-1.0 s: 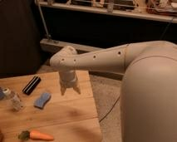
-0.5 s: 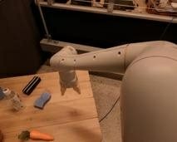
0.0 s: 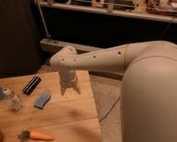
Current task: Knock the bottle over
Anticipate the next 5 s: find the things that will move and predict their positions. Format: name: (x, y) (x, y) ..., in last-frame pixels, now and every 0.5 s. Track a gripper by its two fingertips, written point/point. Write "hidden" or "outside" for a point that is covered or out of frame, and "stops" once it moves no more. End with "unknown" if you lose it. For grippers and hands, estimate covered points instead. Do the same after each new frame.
robot's right gripper: (62, 93)/(79, 91) (62, 93)/(79, 91) (62, 93)/(79, 91) (62, 93)/(79, 91) (62, 93)/(79, 91) (58, 89)/(75, 87) (48, 81)/(65, 78) (40, 83)/(56, 77) (34, 86)/(44, 82) (32, 86)/(33, 86) (25, 90)/(26, 89)

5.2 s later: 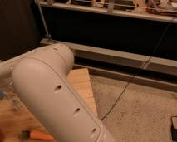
clear plastic bottle: (14, 100) (14, 100) (14, 101) (14, 100) (14, 100) (13, 100) (12, 100) (11, 100) (10, 99) (9, 95) (7, 92)
robot's right gripper: (20, 92)/(22, 92) (8, 93)/(10, 92) (11, 89)/(12, 89) (22, 89)/(23, 88) (13, 92)/(14, 91) (7, 93)/(9, 92) (4, 94)/(5, 94) (1, 93)/(2, 92) outside outside outside/(5, 78)

